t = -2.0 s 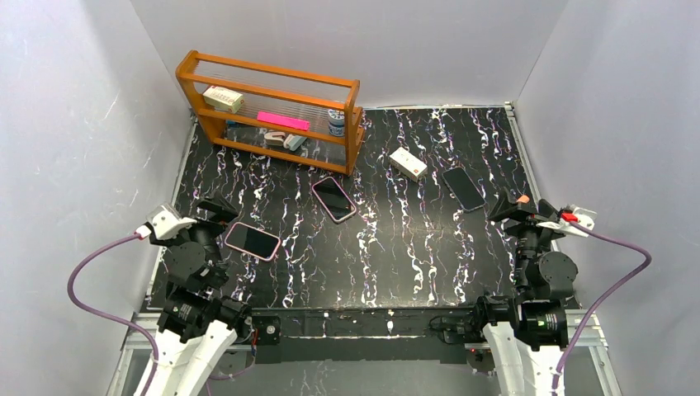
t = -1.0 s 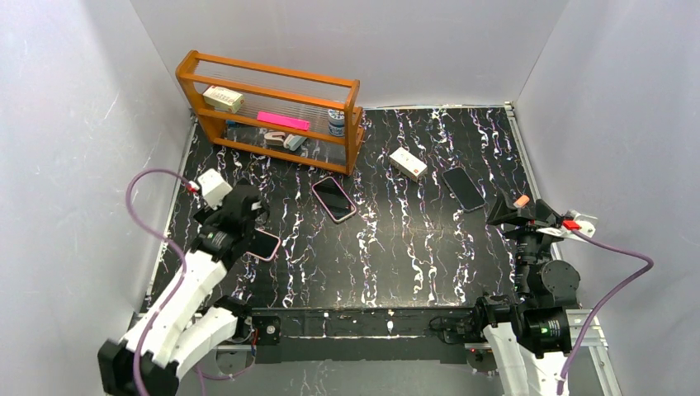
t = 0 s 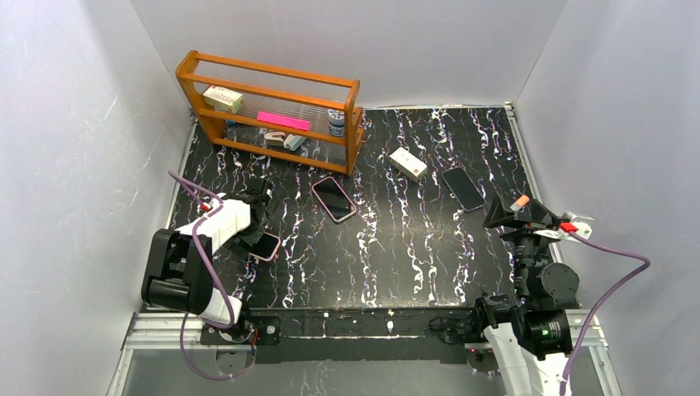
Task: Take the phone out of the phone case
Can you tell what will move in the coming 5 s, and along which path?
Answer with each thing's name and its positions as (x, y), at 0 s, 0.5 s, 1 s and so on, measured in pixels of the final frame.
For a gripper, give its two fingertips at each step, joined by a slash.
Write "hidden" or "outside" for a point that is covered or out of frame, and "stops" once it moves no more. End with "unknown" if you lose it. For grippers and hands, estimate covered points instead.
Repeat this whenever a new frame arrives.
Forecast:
blue phone with dark screen: (253, 241) (253, 241) (258, 240) (283, 229) (315, 231) (332, 229) (337, 225) (352, 225) (374, 204) stops
pink phone case: (253, 241) (253, 241) (258, 240) (283, 229) (315, 231) (332, 229) (337, 225) (352, 225) (374, 204) stops
robot's left gripper: (241, 253)/(259, 228) (241, 252)/(254, 230) (245, 251)/(258, 230) (276, 234)/(291, 216) (310, 233)/(327, 218) (326, 230)/(342, 217) (329, 228)/(345, 218) (319, 212)/(343, 207) (342, 213)/(362, 214) (361, 206)/(372, 209) (370, 202)/(372, 204)
robot's right gripper: (495, 190)/(531, 197) (494, 190)/(530, 197) (473, 186)/(506, 192) (426, 208)/(448, 214) (368, 236)/(387, 234) (343, 242)/(358, 238) (343, 236)/(345, 235) (360, 232)/(361, 232) (384, 213)/(385, 212) stops

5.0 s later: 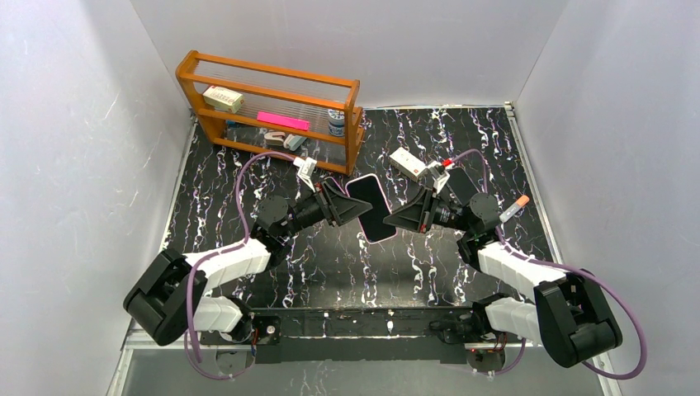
blue phone with dark screen: (372, 208) (370, 206) (366, 203) (357, 195) (347, 186) (346, 186) (344, 186) (344, 185) (345, 182) (346, 188) (349, 196)
pink phone case: (372, 208) (370, 206) (366, 203) (357, 195) (347, 186) (346, 186) (344, 186) (344, 185) (345, 182) (346, 188) (349, 196)
robot's left gripper: (369, 203)/(372, 204) (372, 202)/(373, 203) (368, 203)/(368, 203) (356, 188)/(357, 188) (345, 181)/(346, 180) (346, 183)/(346, 182) (344, 182)/(344, 181) (345, 183)/(344, 182) (346, 177)/(346, 176) (352, 187)/(352, 186) (352, 193)/(352, 194)
robot's right gripper: (383, 218)/(383, 217) (382, 215)/(381, 214) (381, 210)/(381, 208) (377, 214)/(377, 209) (361, 222)/(361, 217) (358, 215)/(358, 211) (356, 218)/(356, 215) (355, 218)/(356, 214) (356, 211)/(357, 207) (365, 216)/(370, 206) (371, 238)/(377, 219)

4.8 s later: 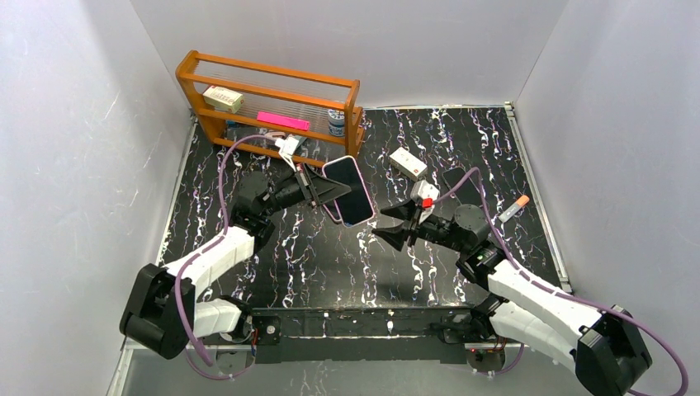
blue phone with dark screen: (349, 190) (349, 206) (349, 209) (349, 212) (349, 213) (348, 213) (347, 212) (348, 213) (349, 211) stops
pink phone case: (349, 190) (349, 206) (349, 209) (349, 212) (349, 213) (348, 213) (347, 212) (348, 213) (349, 211) stops
robot's left gripper: (350, 188)/(351, 188) (351, 203)/(352, 204) (350, 206)/(350, 208) (352, 209)/(352, 211) (353, 209)/(353, 210) (352, 206)/(352, 208) (351, 208)/(351, 210) (352, 209)/(353, 211) (353, 207)/(354, 208) (353, 203)/(354, 204) (354, 201)/(355, 202)
robot's right gripper: (371, 230)/(379, 211) (365, 241)/(366, 223) (362, 246)/(361, 234) (360, 245)/(360, 239) (360, 246)/(358, 239) (358, 242)/(357, 237) (358, 243)/(356, 233) (357, 243)/(356, 236) (356, 239)/(355, 232) (356, 232)/(356, 226) (359, 233)/(359, 228)

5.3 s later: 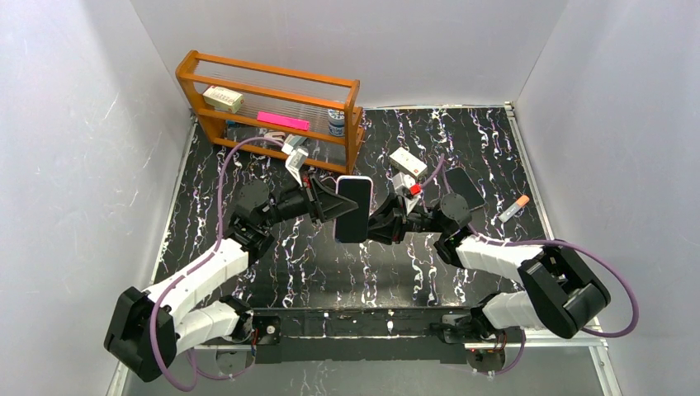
blue phone with dark screen: (353, 209) (354, 207) (354, 202) (363, 206) (370, 213) (373, 220) (371, 219) (371, 219) (371, 222) (361, 220) (336, 209)
pink phone case: (353, 209) (354, 207) (354, 202) (363, 206) (370, 213) (373, 220) (371, 219) (372, 219) (375, 220) (384, 209) (399, 195)
robot's left gripper: (358, 203)/(359, 205) (359, 201)/(360, 203) (359, 196)/(361, 197) (343, 205)/(357, 204) (354, 216)/(376, 228) (361, 220)/(376, 232) (363, 223)/(373, 233) (362, 224)/(369, 231) (363, 229)/(364, 231) (360, 232)/(362, 234) (315, 214)/(317, 216)
robot's right gripper: (356, 232)/(355, 226) (356, 227)/(356, 218) (356, 222)/(356, 220) (363, 225)/(363, 224) (368, 229)/(370, 229) (369, 231)/(370, 232) (369, 230)/(371, 231) (368, 230)/(370, 231) (369, 231)/(370, 232) (380, 216)/(382, 217) (397, 210)/(399, 211)

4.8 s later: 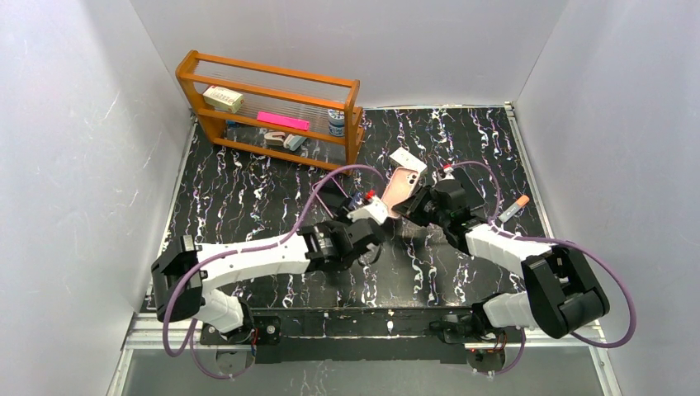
blue phone with dark screen: (345, 210) (318, 208) (298, 214) (296, 216) stops
pink phone case: (400, 193) (397, 200) (394, 213) stops
black phone in pink-edged case: (334, 199) (334, 199) (334, 199) (334, 199) (334, 199) (334, 199) (334, 199) (334, 199) (338, 205) (345, 219) (350, 235)
robot's left gripper: (333, 222)/(335, 224) (298, 215)/(300, 216) (291, 217)/(293, 219) (286, 223)/(293, 231) (282, 225)/(296, 240) (278, 219)/(303, 236) (253, 202)/(288, 202) (240, 199)/(276, 195) (245, 198)/(280, 193) (270, 205)/(301, 199) (300, 226)/(323, 216)
robot's right gripper: (393, 208)/(395, 209) (396, 215)/(398, 216) (394, 227)/(396, 228) (389, 223)/(399, 227) (393, 224)/(410, 230) (385, 228)/(409, 227) (346, 225)/(368, 210) (330, 218)/(351, 202) (324, 207)/(343, 193) (337, 228)/(356, 218) (340, 237)/(359, 232)

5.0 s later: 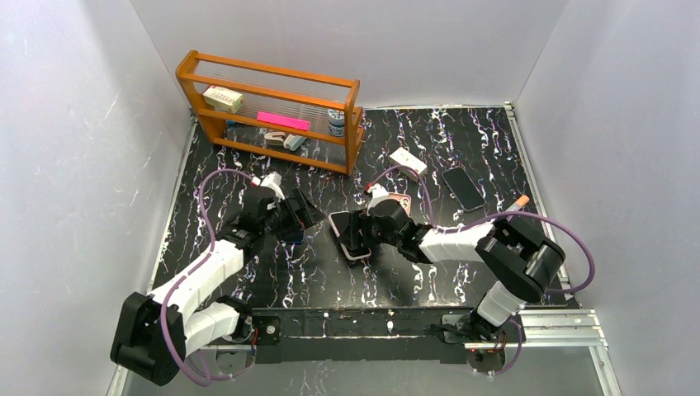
black phone in pink-edged case: (350, 235) (346, 231) (343, 226) (336, 212) (333, 199) (331, 189) (331, 189) (331, 189) (335, 189) (336, 193) (336, 202)
robot's left gripper: (302, 226)/(324, 215) (326, 227)/(345, 216) (337, 222)/(342, 219) (340, 211)/(341, 209) (326, 190)/(327, 188) (327, 184)/(327, 183) (327, 183)/(327, 181) (328, 184)/(328, 182) (332, 182)/(332, 180) (335, 184)/(335, 183) (337, 195)/(338, 195)
robot's right gripper: (340, 237)/(358, 232) (335, 233)/(353, 227) (334, 232)/(350, 223) (338, 221)/(355, 212) (350, 219)/(364, 214) (343, 218)/(351, 216) (342, 212)/(344, 210) (341, 217)/(343, 213) (341, 217)/(342, 215) (354, 233)/(358, 218) (350, 237)/(351, 223)

